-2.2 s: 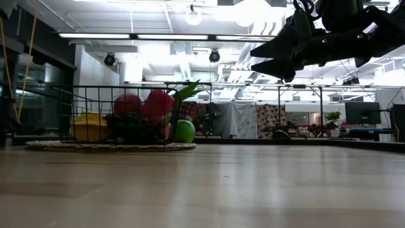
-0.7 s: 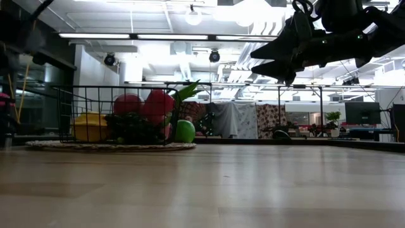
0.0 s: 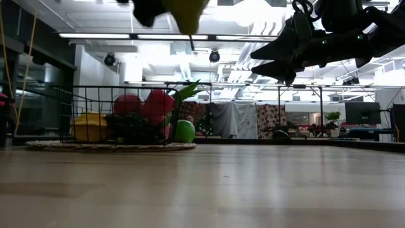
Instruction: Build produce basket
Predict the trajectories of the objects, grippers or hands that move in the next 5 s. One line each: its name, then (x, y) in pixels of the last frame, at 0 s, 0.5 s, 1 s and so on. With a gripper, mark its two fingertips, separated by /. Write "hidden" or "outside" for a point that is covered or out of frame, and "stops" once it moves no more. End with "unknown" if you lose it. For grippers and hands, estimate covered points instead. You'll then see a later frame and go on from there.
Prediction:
yellow-green pear: (185, 4) (170, 19) (170, 19) (166, 11) (118, 67) (112, 67) (110, 73) (100, 92) (79, 104) stops
robot's left gripper: (187, 3)/outside (171, 28)/(165, 3) (171, 28)/(166, 4) (167, 22)/outside (108, 62)/(128, 59) (101, 61)/(123, 59) (100, 62)/(121, 63) (96, 63)/(123, 64) (97, 63)/(124, 64) (99, 62)/(125, 63) (159, 20)/outside
robot's right gripper: (250, 57)/(251, 71) (255, 39)/(249, 56) (256, 37)/(249, 54) (256, 42)/(249, 57) (255, 49)/(250, 64) stops

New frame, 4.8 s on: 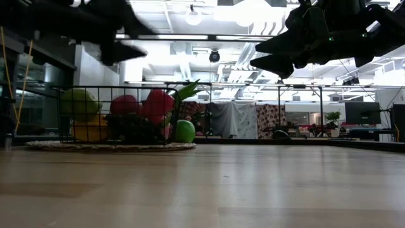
robot's left gripper: (145, 54)/(158, 40) (160, 22)/outside (161, 27)/outside (161, 15)/outside (39, 46)/outside outside outside outside outside outside outside

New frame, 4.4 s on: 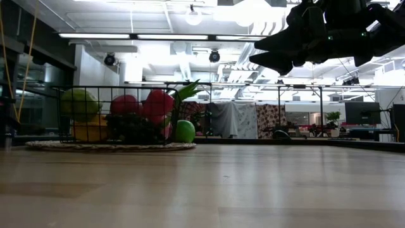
dark green avocado: hidden hidden hidden (149, 24) (130, 14) (114, 8) (110, 16) (111, 20) (117, 39) (123, 60) (123, 73)
robot's left gripper: outside outside (157, 32)/(138, 11) (176, 35)/(174, 18) (158, 22)/outside (142, 18)/outside (140, 26)/(135, 7) (140, 26)/(135, 8) (126, 49)/(139, 39) (127, 78)/(143, 75) (130, 76)/(146, 73)

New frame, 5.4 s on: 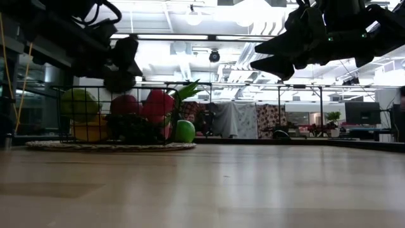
dark green avocado: (120, 79) (115, 97) stops
green apple: (183, 132) (183, 132) (183, 132) (183, 132) (183, 132) (183, 132) (186, 132) (192, 132) (200, 132) (222, 132) (245, 133)
robot's left gripper: (122, 77)/(142, 74) (130, 66)/(149, 60) (129, 26)/(140, 13) (128, 22)/(137, 9) (128, 23)/(137, 10) (128, 25)/(137, 11) (127, 26)/(137, 12) stops
robot's right gripper: (255, 51)/(250, 66) (254, 50)/(250, 65) (249, 59)/(253, 73) (230, 97)/(232, 98) (199, 114)/(199, 114) (183, 116)/(183, 116) (185, 121)/(185, 121) (199, 123)/(199, 123) (219, 133)/(219, 133) (234, 112)/(234, 112) (228, 116)/(228, 116)

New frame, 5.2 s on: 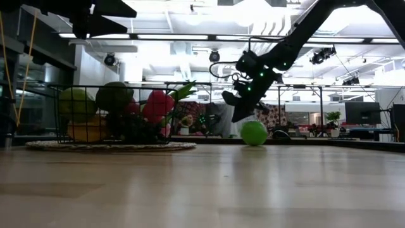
green apple: (254, 133) (264, 133) (273, 133) (261, 133) (272, 133) (290, 134) (292, 131) (294, 129) (298, 119) (258, 81) (256, 60)
robot's left gripper: (127, 29)/(137, 16) (127, 29)/(137, 17) (127, 30)/(137, 17) (127, 29)/(137, 16) (127, 29)/(137, 16) (127, 29)/(137, 16) (127, 29)/(137, 16) (127, 30)/(137, 17) (127, 30)/(137, 17) (132, 24)/(136, 5) (135, 20)/outside
robot's right gripper: (232, 122)/(232, 122) (252, 132)/(252, 132) (276, 125)/(276, 125) (274, 104)/(274, 104) (263, 90)/(271, 95) (275, 100)/(293, 99) (272, 123)/(290, 121) (270, 134)/(288, 131) (286, 119)/(298, 116) (254, 70)/(261, 85) (257, 35)/(255, 54)

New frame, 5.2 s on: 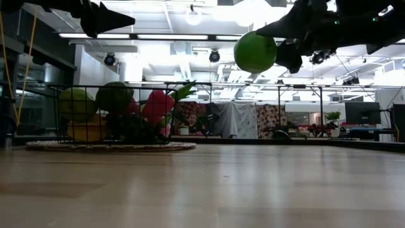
green apple: (256, 52) (213, 68) (158, 68) (150, 70) (152, 83) (151, 94) stops
robot's left gripper: (135, 20)/outside (136, 14)/outside (136, 13)/outside (136, 13)/outside (136, 12)/outside (136, 14)/outside (139, 14)/outside (169, 47)/(173, 27) (170, 40)/(172, 18) stops
robot's right gripper: (257, 34)/(255, 54) (213, 53)/(219, 67) (156, 55)/(165, 66) (146, 58)/(157, 68) (146, 60)/(160, 73) (179, 64)/(190, 73) (250, 26)/(248, 49) (258, 26)/(255, 51) (258, 27)/(255, 52) (257, 30)/(255, 57) (265, 51)/(269, 82)

